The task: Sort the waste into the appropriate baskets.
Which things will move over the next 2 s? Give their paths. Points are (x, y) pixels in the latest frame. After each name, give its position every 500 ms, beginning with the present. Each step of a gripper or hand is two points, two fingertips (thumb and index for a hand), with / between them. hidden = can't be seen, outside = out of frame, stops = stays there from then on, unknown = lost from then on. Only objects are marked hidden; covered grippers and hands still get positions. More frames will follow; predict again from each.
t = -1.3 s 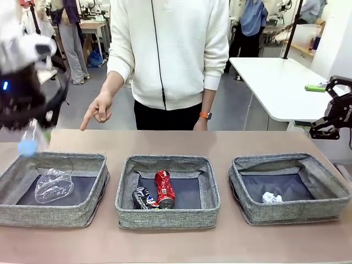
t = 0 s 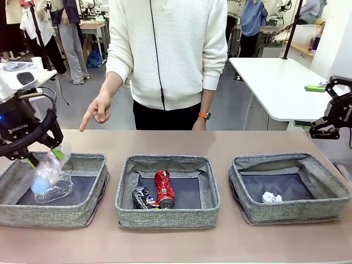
clear plastic bottle with blue cap: (51, 168) (67, 179) (80, 188) stops
hand on the left: (102, 120)/(81, 131) (109, 116)/(93, 123) (115, 115)/(104, 119) (118, 124)/(110, 130) (121, 134)/(115, 140)
hand on the right: (193, 138)/(196, 146) (191, 138)/(195, 146) (189, 138)/(193, 146) (185, 138)/(189, 146) (182, 138)/(186, 146)
robot's left gripper: (62, 157)/(36, 166) (68, 148)/(35, 161) (69, 113)/(54, 141) (13, 96)/(22, 132) (9, 99)/(18, 135)

